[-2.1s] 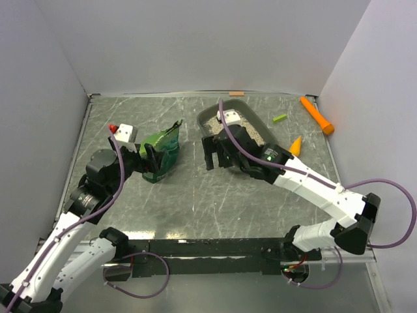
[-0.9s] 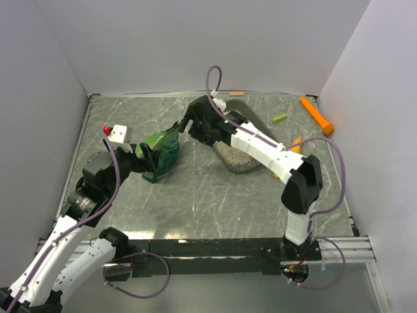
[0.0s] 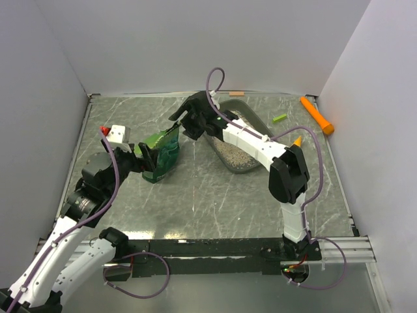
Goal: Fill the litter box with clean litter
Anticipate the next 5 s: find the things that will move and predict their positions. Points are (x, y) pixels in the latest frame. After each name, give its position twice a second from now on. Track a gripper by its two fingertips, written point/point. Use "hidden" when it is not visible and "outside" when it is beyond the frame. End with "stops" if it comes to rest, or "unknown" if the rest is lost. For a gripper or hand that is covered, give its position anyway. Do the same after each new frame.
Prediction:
black bag clip: (172, 129) (171, 131) (173, 130) (178, 130) (189, 136) (217, 161) (246, 192) (257, 198) (259, 194) stops
robot's left gripper: (134, 145)/(158, 149) (134, 145)/(158, 149) (135, 145)/(158, 149) (135, 145)/(159, 149) (136, 145)/(159, 149) (136, 145)/(159, 149) (136, 146)/(160, 149) (138, 147)/(161, 150) (131, 150)/(155, 149) (120, 154)/(139, 142) (132, 169)/(141, 152)
robot's right gripper: (171, 119)/(184, 132) (170, 126)/(180, 135) (174, 124)/(182, 132) (180, 127)/(181, 128) (189, 129)/(191, 131) (218, 162)/(221, 163) (250, 194)/(253, 195) (261, 194)/(264, 195) (256, 183)/(274, 193) (251, 171)/(269, 181) (244, 172)/(262, 180)

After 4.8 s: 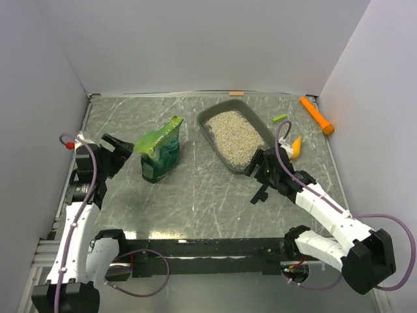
green litter bag: (160, 150) (160, 150) (160, 150) (158, 148) (156, 146) (156, 147) (168, 169) (180, 191) (184, 197) stops
robot's left gripper: (120, 162)/(133, 145) (131, 164)/(138, 147) (136, 158)/(139, 142) (141, 150)/(143, 137) (142, 132)/(142, 132) (145, 129)/(145, 129) (171, 157)/(171, 157) (175, 183)/(175, 183) stops
robot's right gripper: (246, 170)/(264, 179) (244, 173)/(261, 181) (243, 175)/(260, 183) (242, 177)/(258, 184) (240, 178)/(256, 186) (221, 173)/(238, 171) (207, 165)/(220, 145) (210, 174)/(212, 153) (212, 178)/(212, 178) (204, 183)/(204, 183) (199, 185)/(199, 185)

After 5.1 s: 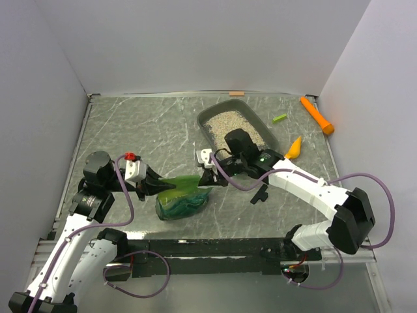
green litter bag: (183, 197) (181, 197) (182, 198) (182, 198) (181, 198) (182, 198) (182, 198) (182, 196) (178, 186) (177, 179) (177, 180)
robot's left gripper: (176, 186)/(176, 186) (176, 186)/(176, 186) (176, 186)/(176, 186) (176, 185)/(176, 185) (176, 184)/(176, 184) (176, 182)/(176, 182) (175, 181)/(175, 181) (170, 165)/(172, 171) (129, 152)/(139, 158) stops
robot's right gripper: (198, 185)/(198, 185) (198, 197)/(192, 174) (203, 181)/(203, 153) (195, 177)/(191, 147) (190, 193)/(181, 167) (172, 185)/(171, 181) (176, 188)/(173, 179) (174, 180)/(174, 180) (166, 166)/(166, 166) (164, 161)/(164, 161) (163, 157)/(167, 142)

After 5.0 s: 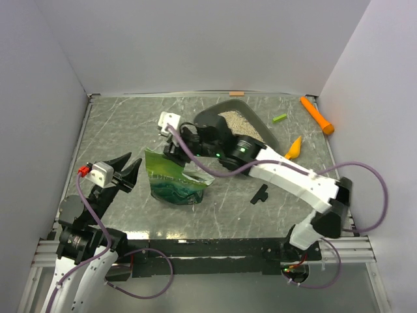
yellow plastic scoop: (291, 154) (291, 154) (291, 154) (291, 154) (291, 154) (291, 154) (291, 154) (291, 154) (295, 156) (298, 158) (293, 131)
robot's left gripper: (131, 153)/(140, 158) (132, 153)/(141, 158) (132, 153)/(142, 159) (133, 153)/(142, 159) (132, 153)/(143, 159) (132, 153)/(142, 159) (131, 153)/(144, 160) (126, 153)/(141, 160) stops
robot's right gripper: (163, 157)/(167, 142) (198, 164)/(198, 163) (197, 172)/(197, 172) (195, 176)/(195, 176) (186, 186)/(193, 164) (197, 173)/(209, 150) (252, 143)/(276, 144) (283, 160)/(300, 174) (276, 166)/(291, 180) (283, 173)/(283, 174) (280, 157)/(284, 160)

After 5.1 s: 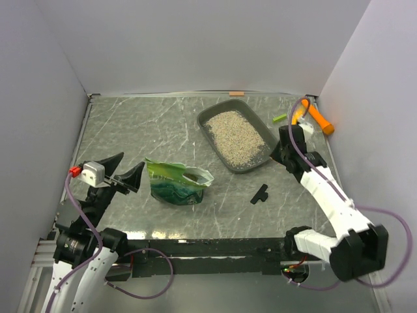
yellow plastic scoop: (293, 128) (223, 134) (199, 162) (192, 183) (186, 196) (182, 195) (184, 188) (177, 161) (176, 140) (184, 135) (184, 134)
robot's left gripper: (124, 153)/(143, 161) (138, 143)/(154, 158) (151, 157)/(161, 179) (159, 168)/(163, 191) (160, 166)/(164, 189) (164, 168)/(166, 184) (165, 173)/(165, 173) (151, 151)/(151, 151) (156, 132)/(157, 133) (161, 126)/(161, 126) (162, 128)/(162, 128)
robot's right gripper: (274, 152)/(279, 154) (230, 160)/(233, 157) (224, 193)/(226, 188) (226, 214)/(227, 208) (223, 221)/(223, 214) (220, 220)/(220, 213) (217, 218)/(219, 199) (217, 162)/(232, 145) (214, 137)/(224, 127) (223, 140)/(227, 130) (222, 140)/(223, 130)

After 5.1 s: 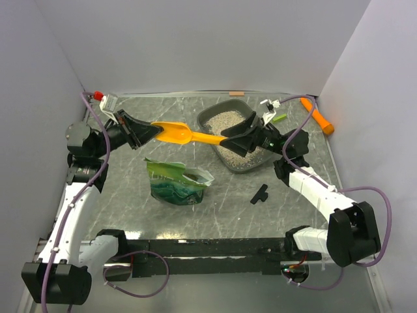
robot's left gripper: (162, 128)/(162, 128) (160, 126)/(160, 126) (160, 126)/(160, 126) (160, 128)/(160, 128) (160, 130)/(160, 131) (161, 132)/(161, 132) (160, 132)/(161, 133) (160, 132)/(160, 132) (160, 131)/(160, 132) (160, 131)/(160, 131) (157, 131)/(164, 138)
robot's right gripper: (220, 141)/(221, 132) (214, 144)/(214, 136) (208, 144)/(208, 135) (207, 143)/(207, 139) (207, 144)/(208, 140) (208, 142)/(208, 136) (208, 144)/(208, 135) (206, 144)/(207, 135) (206, 143)/(207, 135) (205, 142)/(205, 139) (207, 144)/(207, 140)

